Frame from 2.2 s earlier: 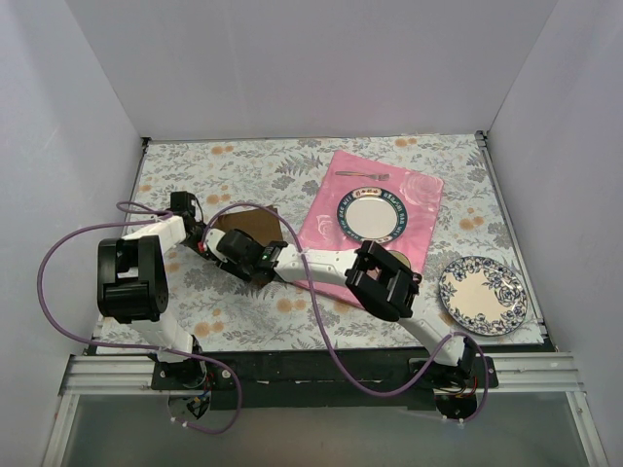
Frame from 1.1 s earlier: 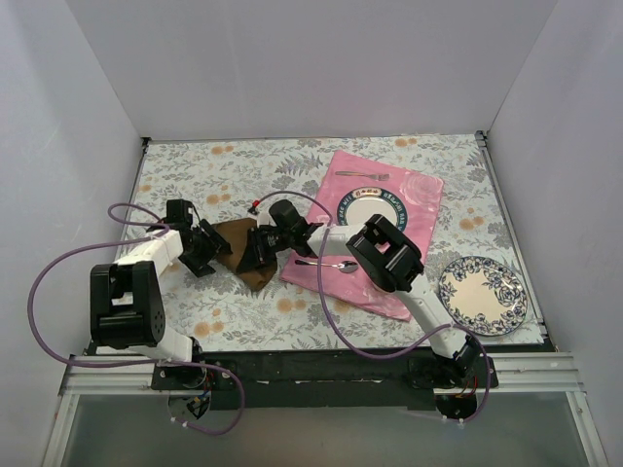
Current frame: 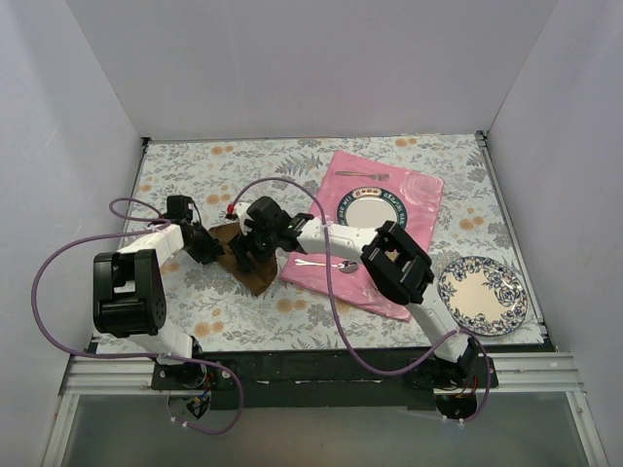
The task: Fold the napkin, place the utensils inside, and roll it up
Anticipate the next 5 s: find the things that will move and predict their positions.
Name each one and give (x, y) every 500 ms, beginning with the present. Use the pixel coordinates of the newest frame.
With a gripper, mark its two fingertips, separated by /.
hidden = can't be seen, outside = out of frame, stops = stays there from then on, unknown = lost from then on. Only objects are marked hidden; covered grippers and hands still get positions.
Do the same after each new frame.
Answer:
robot's left gripper: (219, 258)/(223, 253) (220, 258)/(225, 253) (220, 259)/(226, 252) (214, 271)/(234, 249) (222, 262)/(234, 247) (224, 259)/(229, 254) (224, 259)/(229, 255) (225, 260)/(229, 255) (215, 267)/(233, 249) (218, 267)/(236, 247) (224, 257)/(234, 245)
robot's right gripper: (239, 271)/(253, 256) (227, 283)/(239, 261) (239, 271)/(241, 268) (239, 268)/(240, 267) (237, 269)/(238, 270) (237, 271)/(243, 269) (231, 277)/(247, 258) (237, 278)/(248, 262) (240, 270)/(244, 266) (246, 265)/(248, 264) (245, 268)/(248, 268)

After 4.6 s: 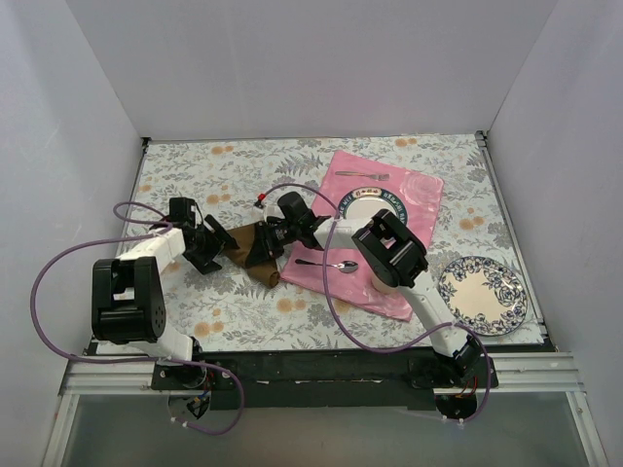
robot's left gripper: (220, 266)/(237, 247) (226, 254)/(232, 247) (226, 253)/(232, 247) (226, 253)/(233, 246) (212, 262)/(234, 241) (216, 264)/(237, 241) (217, 264)/(234, 248) (219, 258)/(233, 245) (219, 257)/(234, 244) (217, 258)/(236, 238) (217, 266)/(236, 243)
robot's right gripper: (245, 265)/(247, 265) (244, 267)/(249, 266) (237, 271)/(252, 251) (245, 270)/(253, 255) (244, 262)/(248, 258) (240, 271)/(243, 270) (243, 272)/(246, 272) (238, 264)/(253, 248) (240, 277)/(251, 254) (245, 268)/(248, 264) (247, 262)/(249, 261)

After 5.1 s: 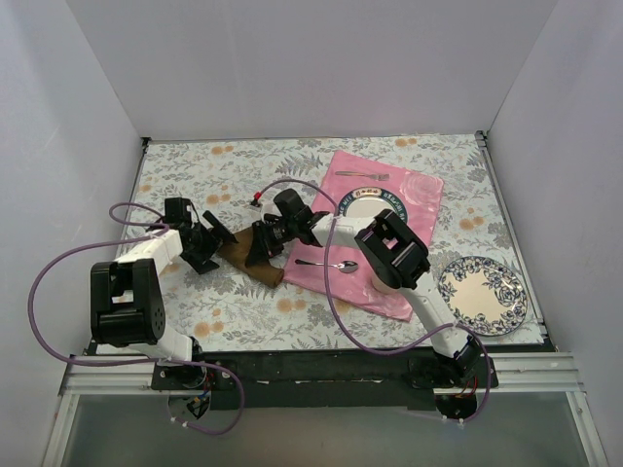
robot's left gripper: (218, 265)/(237, 242) (220, 263)/(236, 245) (220, 256)/(231, 244) (222, 252)/(233, 241) (222, 252)/(233, 241) (208, 259)/(231, 237) (214, 257)/(236, 235) (225, 253)/(240, 241) (227, 249)/(234, 244) stops
robot's right gripper: (246, 264)/(248, 264) (245, 270)/(247, 270) (243, 267)/(255, 257) (237, 284)/(248, 258) (244, 273)/(252, 253) (245, 265)/(249, 258) (243, 264)/(247, 260) (244, 263)/(247, 261) (246, 265)/(258, 254) (241, 283)/(252, 258) (249, 270)/(254, 260)

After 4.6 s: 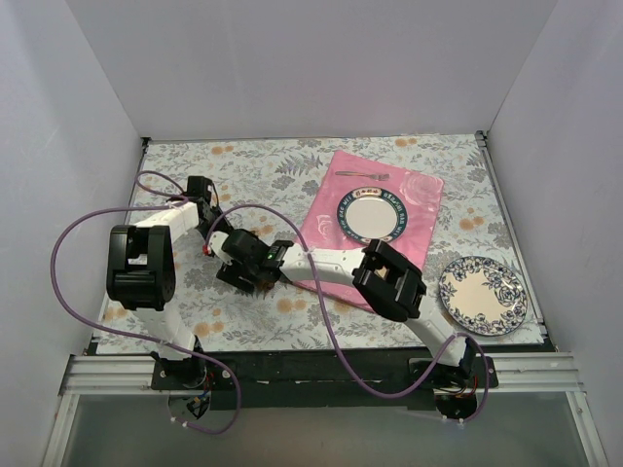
robot's left gripper: (231, 246)/(237, 242) (227, 247)/(243, 235) (209, 244)/(235, 226) (223, 248)/(247, 232) (229, 245)/(241, 237) (232, 243)/(243, 236) (234, 242)/(244, 236) (224, 247)/(245, 232) (214, 246)/(238, 227) (227, 251)/(249, 234) (231, 248)/(242, 240)
robot's right gripper: (243, 280)/(254, 256) (248, 269)/(253, 261) (247, 262)/(250, 259) (248, 263)/(251, 262) (249, 263)/(254, 263) (249, 262)/(264, 244) (246, 272)/(259, 249) (251, 264)/(255, 257) (248, 262)/(252, 258) (249, 263)/(253, 261) (246, 262)/(258, 255)

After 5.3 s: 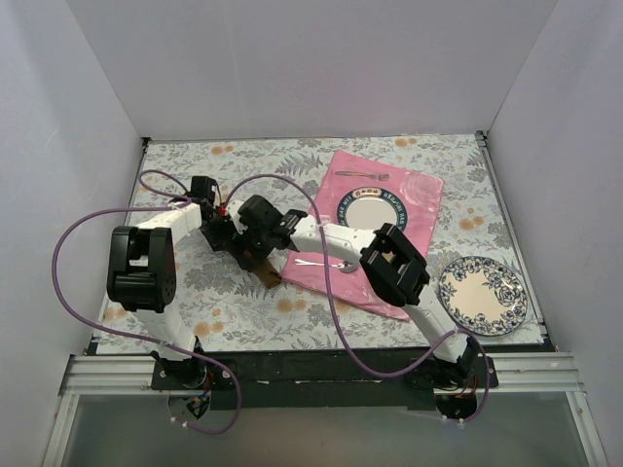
robot's left gripper: (231, 247)/(243, 239) (231, 247)/(244, 238) (222, 249)/(243, 231) (229, 254)/(248, 236) (238, 247)/(247, 239) (239, 244)/(245, 239) (239, 245)/(245, 239) (235, 247)/(248, 236) (227, 248)/(244, 232) (226, 240)/(242, 222) (235, 243)/(247, 227)
robot's right gripper: (242, 267)/(258, 247) (247, 265)/(259, 246) (251, 258)/(256, 251) (252, 255)/(256, 252) (253, 257)/(257, 257) (250, 259)/(265, 250) (241, 266)/(256, 249) (251, 258)/(254, 254) stops

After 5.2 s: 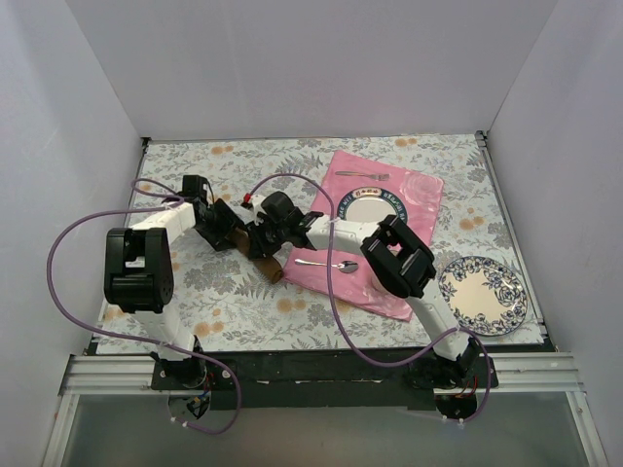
robot's left gripper: (236, 245)/(248, 231) (235, 244)/(248, 231) (225, 245)/(247, 226) (219, 206)/(222, 200) (241, 224)/(242, 223) (242, 230)/(243, 228) (239, 217)/(240, 216) (244, 234)/(245, 233) (244, 234)/(245, 233) (234, 221)/(240, 213) (237, 264)/(249, 242)
robot's right gripper: (249, 257)/(252, 255) (245, 263)/(256, 254) (245, 263)/(261, 249) (240, 244)/(245, 240) (248, 260)/(248, 260) (252, 263)/(252, 263) (247, 254)/(247, 254) (254, 264)/(254, 264) (263, 279)/(263, 279) (264, 276)/(264, 276) (293, 240)/(297, 238)

